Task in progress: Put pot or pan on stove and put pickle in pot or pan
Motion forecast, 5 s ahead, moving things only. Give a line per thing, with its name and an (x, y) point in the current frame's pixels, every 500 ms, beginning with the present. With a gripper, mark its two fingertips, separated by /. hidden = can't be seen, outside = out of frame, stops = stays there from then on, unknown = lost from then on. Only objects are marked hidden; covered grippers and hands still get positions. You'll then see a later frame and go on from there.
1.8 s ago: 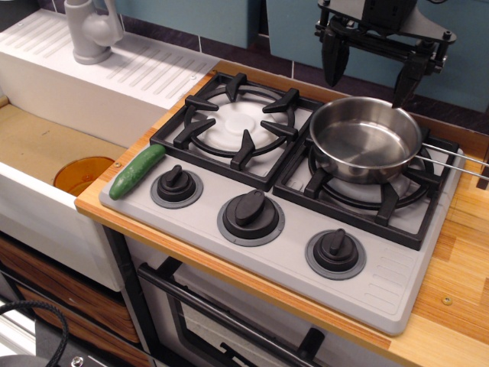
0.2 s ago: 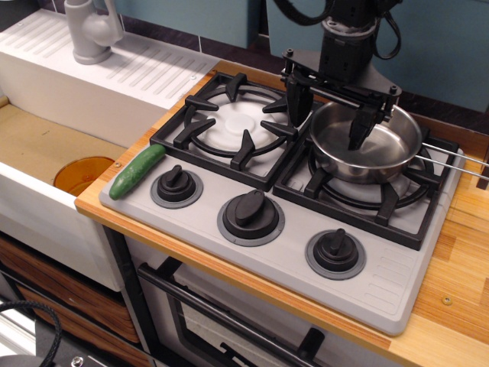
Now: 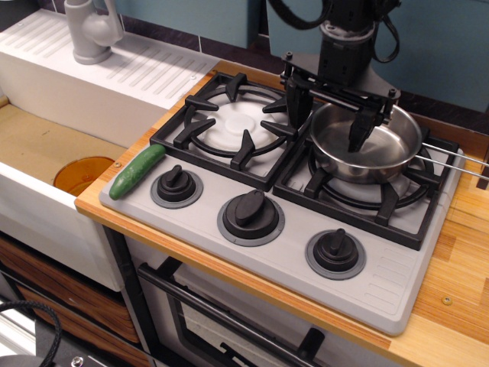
steel pot with wire handle: (368, 141) (369, 141) (381, 148) (387, 140) (393, 132) (387, 124) (329, 115) (285, 105) (250, 96) (245, 104) (250, 107)
black robot gripper: (296, 129)/(353, 152) (300, 145)/(357, 164) (312, 153)/(348, 162) (319, 140)/(347, 147) (327, 127)/(347, 131) (323, 114)/(335, 117) (272, 105)/(281, 108) (233, 99)/(242, 102) (202, 95)/(212, 99) (198, 97)/(211, 102) (196, 82)/(227, 95)

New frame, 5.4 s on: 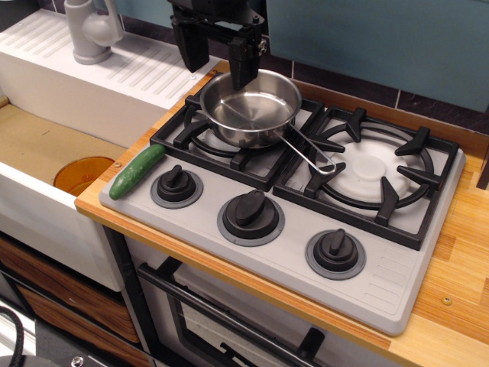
green pickle: (136, 171) (136, 171) (136, 171) (136, 171) (136, 171) (136, 171) (135, 171) (133, 169) (121, 145) (150, 100) (202, 76)
black robot gripper: (195, 71)/(240, 89) (193, 62)/(238, 82) (173, 61)/(221, 84) (116, 77)/(169, 108) (97, 123)/(147, 152) (107, 146)/(150, 173) (117, 157)/(151, 177) (127, 163)/(148, 174) (116, 139)/(136, 149) (143, 95)/(165, 104) (194, 75)/(219, 80)

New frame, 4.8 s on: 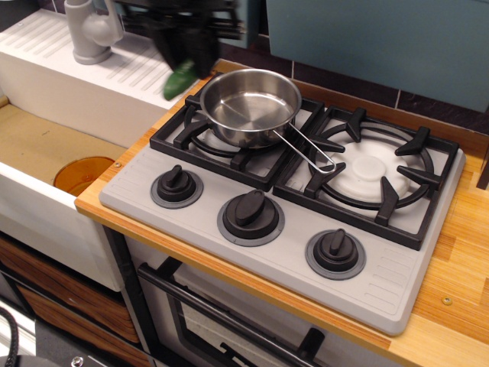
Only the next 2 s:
green pickle: (186, 73) (224, 81) (251, 86) (262, 112) (258, 109)
black robot gripper: (178, 71)/(202, 78) (215, 79)/(241, 83) (242, 83)/(267, 88) (231, 88)/(273, 93) (211, 84)/(267, 90)

